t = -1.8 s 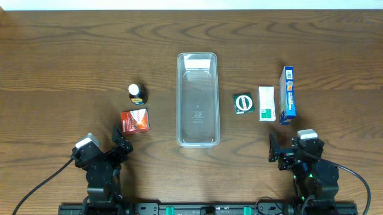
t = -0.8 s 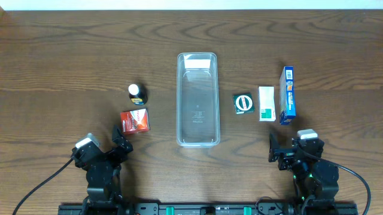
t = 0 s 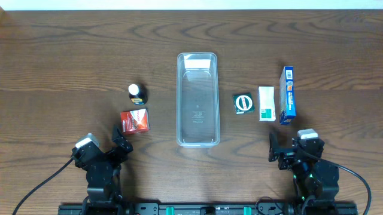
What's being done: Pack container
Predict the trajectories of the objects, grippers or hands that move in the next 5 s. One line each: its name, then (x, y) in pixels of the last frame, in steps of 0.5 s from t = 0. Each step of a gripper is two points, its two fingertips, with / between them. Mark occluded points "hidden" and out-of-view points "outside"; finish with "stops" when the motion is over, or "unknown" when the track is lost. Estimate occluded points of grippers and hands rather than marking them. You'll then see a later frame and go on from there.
blue and white box: (287, 96) (287, 96) (287, 96) (287, 94) (284, 87) (282, 79) (261, 76) (214, 78) (192, 83) (187, 90) (187, 90)
robot's right gripper: (271, 134)/(302, 131) (285, 111)/(319, 111) (279, 65)/(310, 65) (276, 85)/(294, 88) (282, 87)/(295, 90) (286, 89)/(289, 90) (252, 58)/(252, 58) (201, 75)/(201, 75) (192, 76)/(193, 77) (191, 69)/(201, 71) (188, 71)/(188, 71)

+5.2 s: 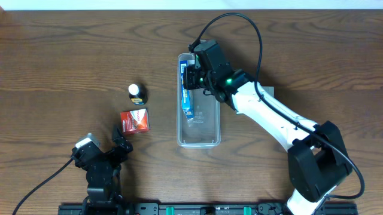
blue and white box: (187, 90) (186, 90) (185, 90) (185, 90) (185, 90) (185, 90) (186, 90) (191, 92) (197, 94) (200, 96) (200, 96)
robot's right gripper: (184, 72)/(184, 72) (186, 76)/(186, 76) (191, 73)/(191, 73) (179, 75)/(179, 75) (188, 78)/(188, 78) (187, 75)/(187, 75) (175, 83)/(175, 83) (190, 82)/(190, 82) (196, 80)/(196, 80) (244, 60)/(264, 62) (257, 87)/(279, 92)

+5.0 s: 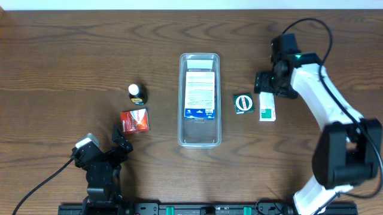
white box with green label: (267, 104) (267, 104) (267, 86) (242, 63) (200, 81) (191, 85) stops
robot's right gripper: (257, 87)/(279, 92) (255, 98)/(275, 101) (260, 99)/(271, 101) (231, 64)/(243, 63) (190, 80)/(201, 81) (184, 79)/(197, 80) (198, 79)/(198, 79) (201, 78)/(201, 78) (195, 73)/(195, 73) (203, 66)/(214, 65) (243, 83)/(267, 84)

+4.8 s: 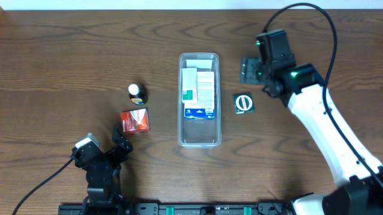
dark green box with white circle: (244, 103) (244, 103) (245, 103) (238, 89) (205, 72) hidden hidden (206, 82) stops
robot's left gripper: (89, 140)/(116, 126) (89, 140)/(116, 126) (89, 140)/(116, 126) (89, 140)/(116, 126) (89, 140)/(116, 126) (89, 140)/(116, 126) (89, 140)/(116, 126) (89, 140)/(116, 126) (89, 140)/(116, 126) (90, 138)/(117, 125) (89, 116)/(120, 103)
robot's right gripper: (244, 68)/(268, 70) (234, 97)/(256, 95) (235, 104)/(251, 102) (236, 89)/(252, 89) (195, 75)/(211, 74) (192, 74)/(212, 75) (195, 72)/(208, 72) (232, 52)/(255, 55) (300, 56)/(329, 74) stops

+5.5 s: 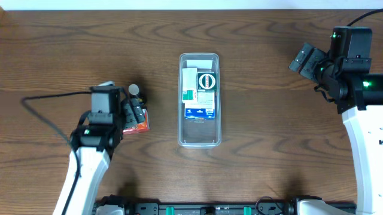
robot's left gripper: (109, 115)/(138, 106) (117, 122)/(145, 118) (116, 93)/(145, 89) (123, 85)/(144, 84) (128, 85)/(140, 84) (139, 85)/(146, 85) (152, 85)/(159, 86) (177, 97)/(185, 100) (197, 111)/(204, 113) (201, 115)/(208, 116) (207, 122)/(214, 123)

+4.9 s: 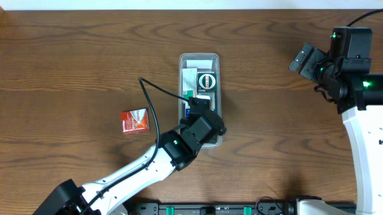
red box: (135, 121) (135, 121) (135, 121) (135, 121) (135, 121) (135, 121) (135, 121) (135, 121) (135, 122) hidden (186, 124)
robot's left gripper: (205, 119)/(213, 120) (210, 127)/(217, 128) (207, 113)/(214, 114) (205, 107)/(220, 109) (199, 101)/(222, 104) (128, 113)/(156, 111) (120, 126)/(147, 121) (123, 125)/(150, 121) (126, 123)/(146, 121) (138, 107)/(159, 106) (183, 124)/(204, 127)

